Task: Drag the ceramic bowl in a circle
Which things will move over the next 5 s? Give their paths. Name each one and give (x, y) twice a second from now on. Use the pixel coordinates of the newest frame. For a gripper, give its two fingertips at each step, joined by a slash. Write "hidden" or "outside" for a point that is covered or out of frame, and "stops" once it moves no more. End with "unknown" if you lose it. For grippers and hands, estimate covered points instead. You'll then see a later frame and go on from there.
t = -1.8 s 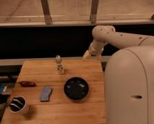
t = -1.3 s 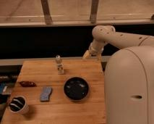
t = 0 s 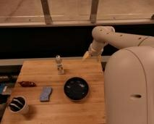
black ceramic bowl: (76, 89) (76, 89) (76, 89) (76, 89) (76, 89) (75, 90) (74, 90) (82, 84) (80, 78) (71, 79) (68, 85)
robot's right gripper: (82, 61)/(94, 60) (79, 72)/(91, 71) (76, 81)/(89, 80) (76, 81)/(89, 80) (77, 85)/(88, 84) (81, 89)/(87, 88) (84, 91)/(85, 91) (92, 84)/(93, 84) (90, 75)/(91, 75) (77, 76)/(78, 76) (75, 83)/(76, 83)

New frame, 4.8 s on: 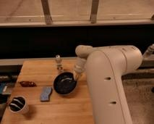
black ceramic bowl: (65, 84) (73, 88) (76, 83) (79, 79) (68, 82) (64, 87) (75, 88) (79, 85) (75, 80) (67, 78) (67, 84)
robot's right gripper: (74, 81)/(75, 81) (83, 86)/(84, 86) (94, 82)/(95, 82) (90, 77)/(91, 78) (76, 77)/(77, 77) (72, 83)/(73, 82) (84, 87)/(85, 87) (93, 84)/(94, 84) (86, 76)/(87, 76) (74, 73)/(75, 73) (74, 79)/(75, 79)

